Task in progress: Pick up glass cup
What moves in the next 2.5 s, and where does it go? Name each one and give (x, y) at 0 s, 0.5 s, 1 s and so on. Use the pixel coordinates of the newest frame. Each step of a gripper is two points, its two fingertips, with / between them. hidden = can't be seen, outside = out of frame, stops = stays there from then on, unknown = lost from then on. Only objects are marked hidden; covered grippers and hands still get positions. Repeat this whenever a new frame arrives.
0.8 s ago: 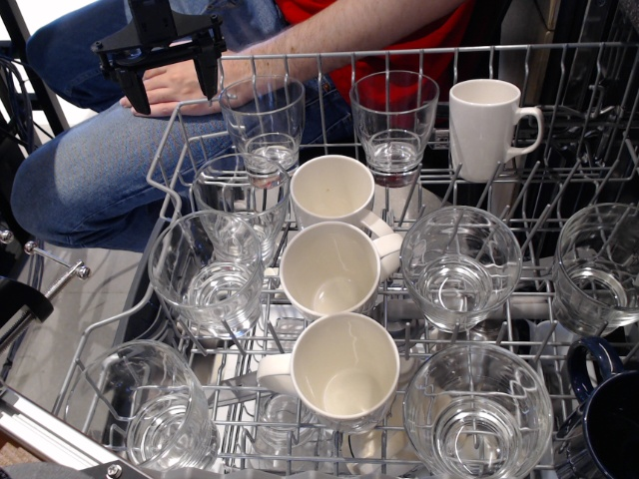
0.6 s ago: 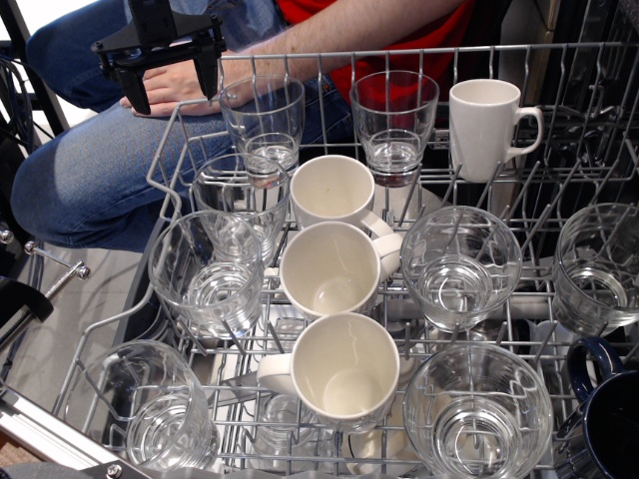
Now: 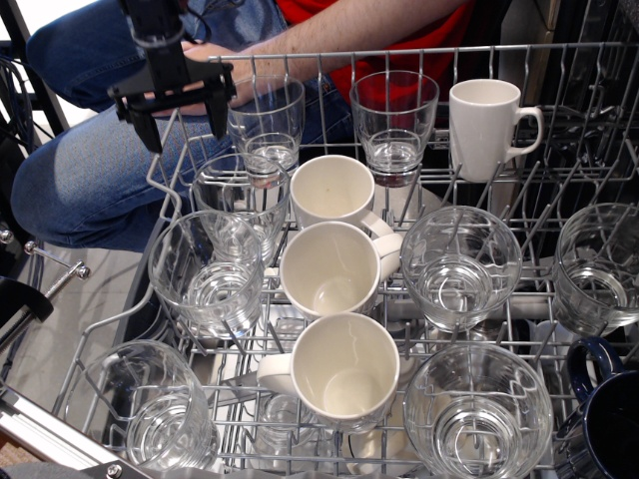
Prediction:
black robot gripper: (157, 153)/(220, 137) (168, 187)/(229, 173) (182, 211)/(241, 198) (194, 221)/(233, 209) (203, 224)/(220, 219) (197, 219)/(214, 214)

